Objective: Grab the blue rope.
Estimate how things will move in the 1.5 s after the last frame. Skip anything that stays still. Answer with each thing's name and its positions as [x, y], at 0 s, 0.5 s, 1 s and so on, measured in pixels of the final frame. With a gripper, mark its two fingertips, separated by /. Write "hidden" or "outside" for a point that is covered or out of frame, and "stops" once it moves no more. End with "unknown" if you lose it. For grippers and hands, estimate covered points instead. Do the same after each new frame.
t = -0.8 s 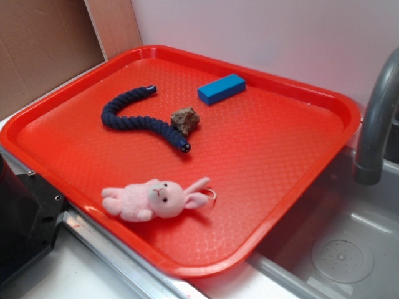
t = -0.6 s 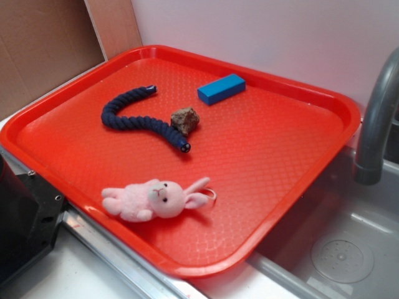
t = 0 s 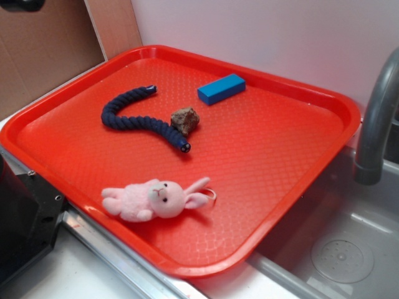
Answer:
robot's right gripper: outside/[26, 1] [21, 52]/[76, 41] [68, 104]/[114, 88] [88, 122]/[119, 110]

